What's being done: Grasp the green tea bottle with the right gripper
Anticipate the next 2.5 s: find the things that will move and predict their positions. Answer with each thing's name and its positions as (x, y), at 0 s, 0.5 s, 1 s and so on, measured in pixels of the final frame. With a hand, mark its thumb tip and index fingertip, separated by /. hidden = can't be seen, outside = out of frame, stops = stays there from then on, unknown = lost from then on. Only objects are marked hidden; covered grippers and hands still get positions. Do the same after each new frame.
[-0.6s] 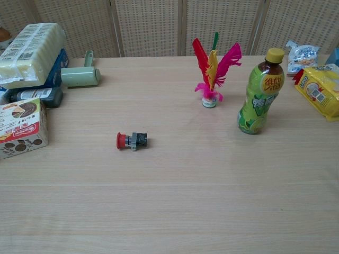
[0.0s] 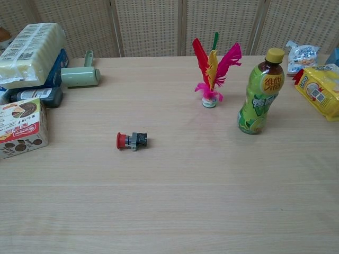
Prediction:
right robot hand: outside (307, 117)/(300, 75) (274, 104)/(277, 71) (253, 100)/(261, 73) (250, 91)/(258, 73) (252, 86)/(263, 72)

